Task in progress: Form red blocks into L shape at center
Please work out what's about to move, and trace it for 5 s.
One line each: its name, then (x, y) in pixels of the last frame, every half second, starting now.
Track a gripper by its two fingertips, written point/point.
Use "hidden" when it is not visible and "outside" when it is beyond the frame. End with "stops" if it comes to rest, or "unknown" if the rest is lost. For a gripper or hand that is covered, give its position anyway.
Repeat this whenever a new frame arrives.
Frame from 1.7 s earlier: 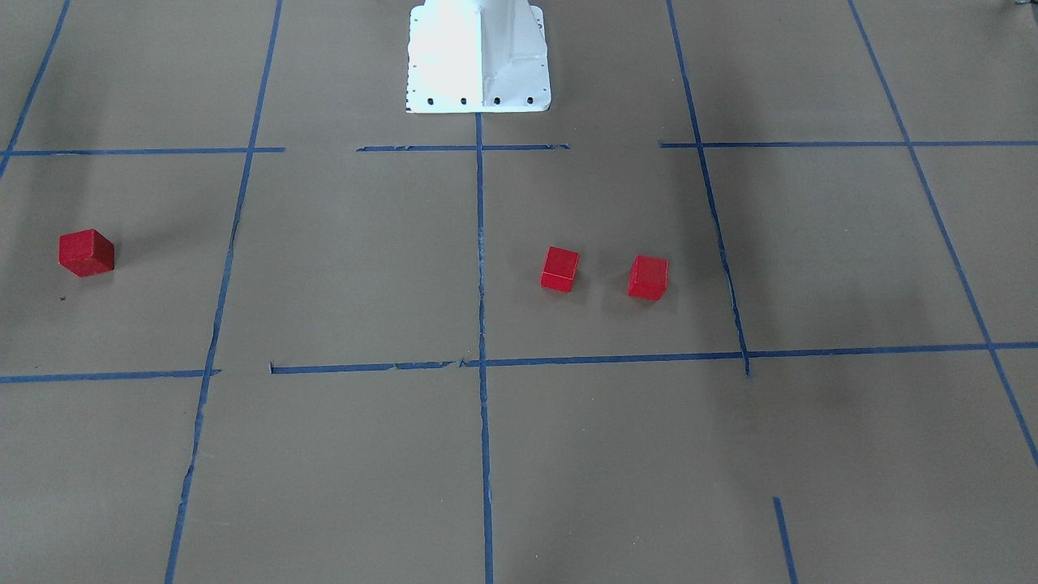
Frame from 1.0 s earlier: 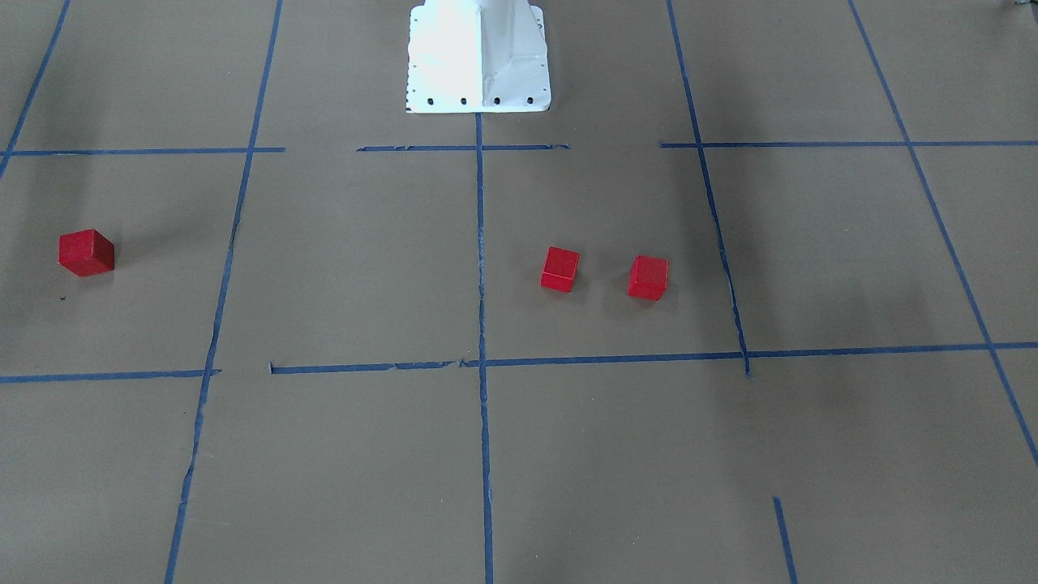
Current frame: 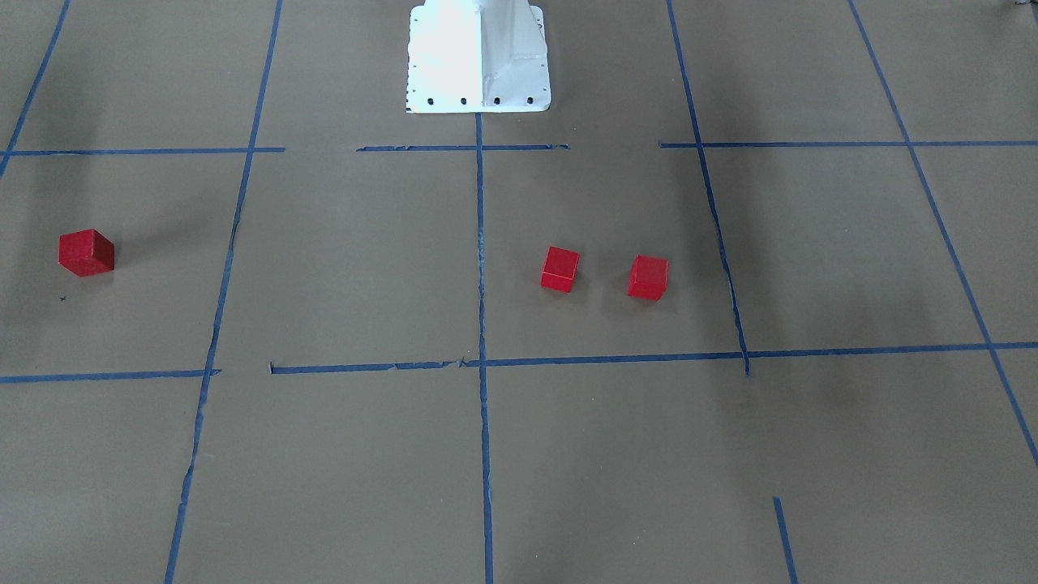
red block: (86, 253) (86, 253) (86, 253) (86, 253) (86, 253) (86, 253) (92, 250) (98, 247) (201, 214) (340, 189) (434, 185)
robot's right gripper: outside outside (33, 204)/outside (84, 227)/(19, 243) (110, 241)/(48, 252) (106, 245)/(44, 255) (112, 248)/(58, 257) (117, 245)/(81, 253) (230, 210)/(198, 218) (389, 183)/(358, 187) (467, 192)/(436, 192)

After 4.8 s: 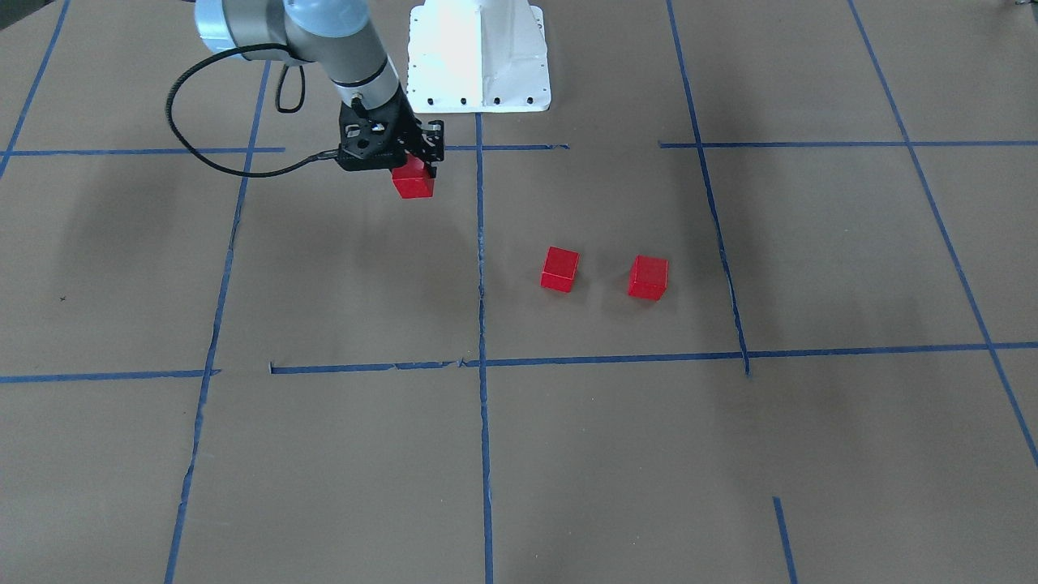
red block: (414, 177) (455, 195) (473, 202) (477, 204) (481, 206) stops
robot's left gripper: outside outside outside outside outside outside outside outside outside/(1022, 163) (967, 219)/(907, 197) (745, 235)/(684, 215)
robot's right gripper: (438, 183)/(407, 185) (485, 203)/(454, 203) (494, 216)/(464, 214) (497, 217)/(466, 215) (499, 214)/(469, 213) (498, 216)/(467, 215) (510, 211)/(466, 211) (514, 197)/(458, 199) (481, 172)/(420, 176) (402, 184)/(337, 190) (314, 206)/(247, 215)

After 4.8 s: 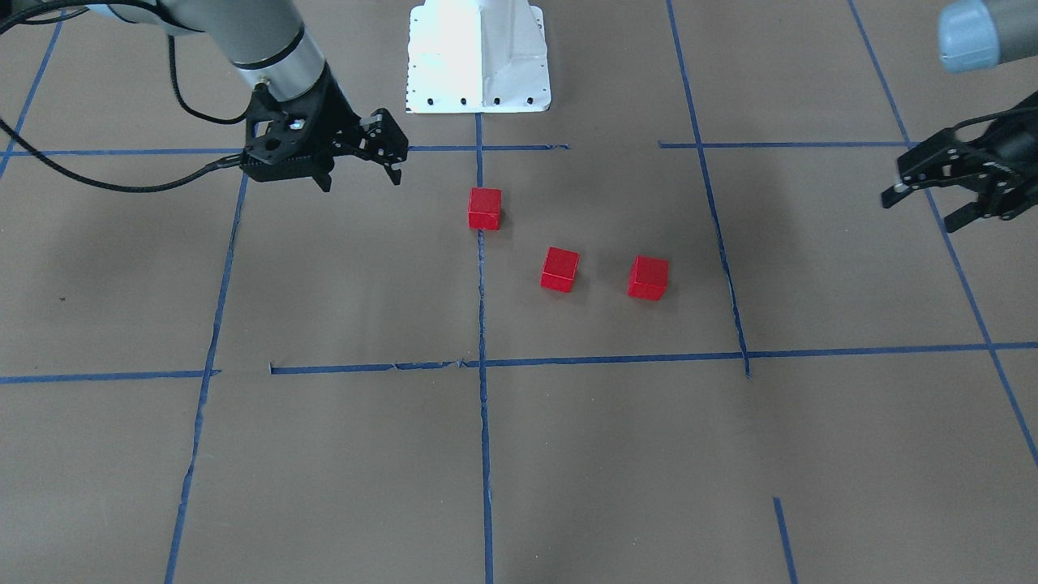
red block: (560, 269) (560, 269) (560, 269) (560, 269) (560, 269) (554, 269) (531, 266) (508, 260) (488, 239) (486, 235) (485, 231)
robot's left gripper: (852, 228)/(793, 207) (662, 248)/(601, 229) (612, 263)/(556, 248) (598, 273)/(543, 259) (589, 278)/(535, 267) (583, 280)/(538, 270) (562, 284)/(530, 277) (522, 270)/(489, 267) (503, 250)/(471, 249) (501, 244)/(469, 242) (500, 242)/(469, 240)
robot's right gripper: (352, 197)/(286, 204) (290, 207)/(223, 217) (281, 203)/(214, 214) stops

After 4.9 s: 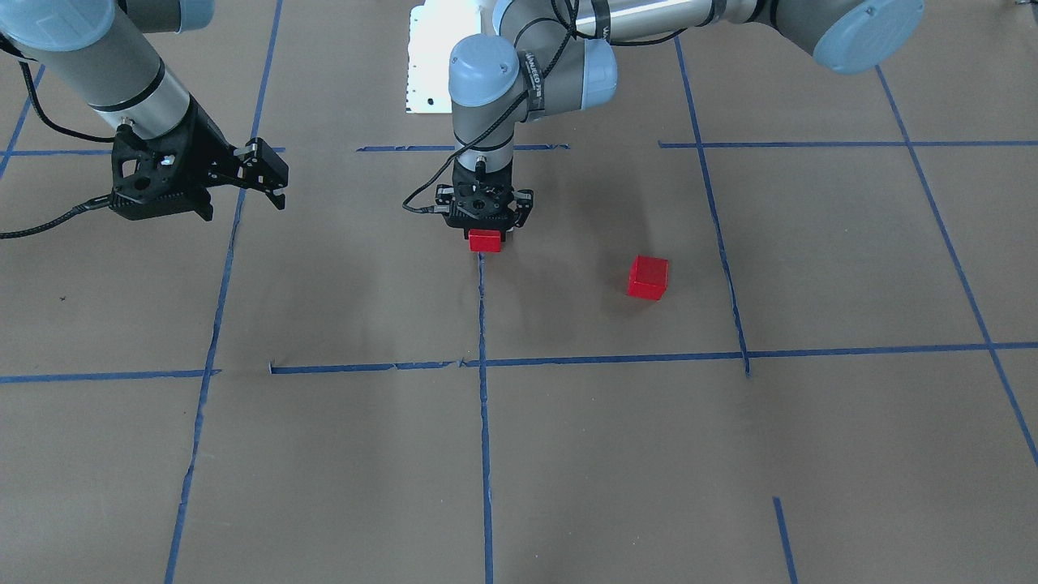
robot's left gripper: (501, 242)/(469, 241) (498, 238)/(467, 236) (499, 237)/(468, 235) (505, 234)/(459, 231) (506, 229)/(451, 224) (585, 257)/(525, 249) (683, 285)/(621, 274) (675, 297)/(618, 288) (686, 298)/(630, 289) (677, 289)/(622, 282) (666, 286)/(621, 280)

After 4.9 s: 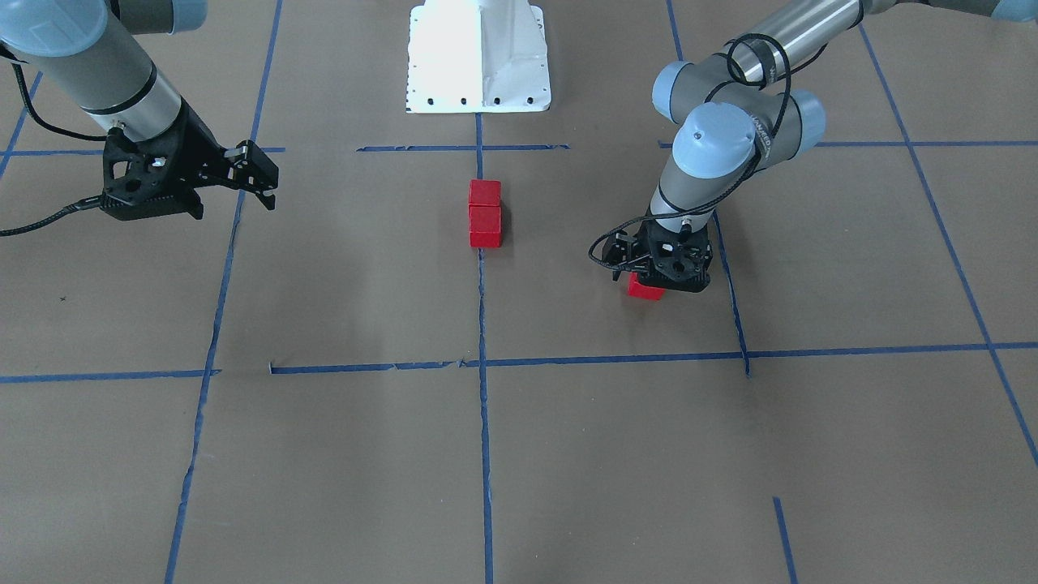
red block: (647, 277) (627, 263) (608, 248) (591, 234) (580, 222) (568, 213) (550, 214) (537, 216) (528, 220) (522, 223) (518, 225)
robot's left gripper: (669, 285)/(619, 279) (654, 284)/(622, 279) (625, 259)/(593, 261) (598, 221)/(574, 238) (581, 205)/(570, 231) (573, 205)/(572, 232) (554, 207)/(557, 235) (536, 207)/(539, 234) (527, 216)/(530, 243) stops

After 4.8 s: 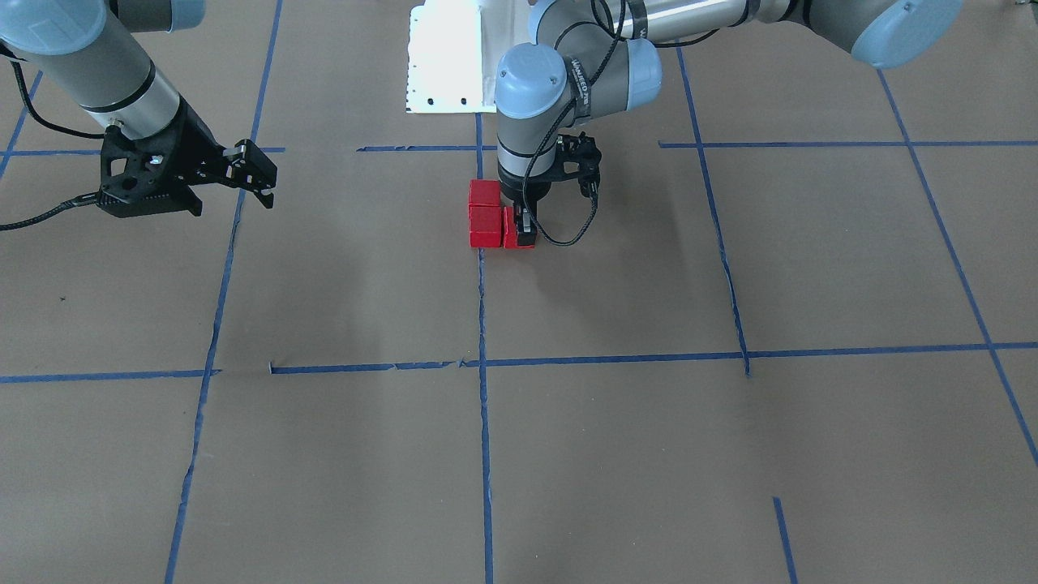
robot's left gripper: (521, 220)/(523, 247) (520, 218)/(522, 245) (519, 218)/(521, 245) (518, 218)/(520, 245) (517, 219)/(519, 246) (516, 213)/(518, 249) (511, 205)/(513, 250) (516, 200)/(517, 247) (563, 183)/(549, 228) (650, 191)/(617, 226) (747, 209)/(699, 233)
robot's right gripper: (269, 207)/(202, 213) (269, 207)/(202, 213) (269, 206)/(202, 212) (269, 206)/(202, 213) (268, 207)/(202, 213) (268, 207)/(201, 213) (268, 207)/(201, 213) (268, 207)/(201, 213) (250, 213)/(183, 218) (183, 234)/(111, 236) (83, 253)/(5, 257)

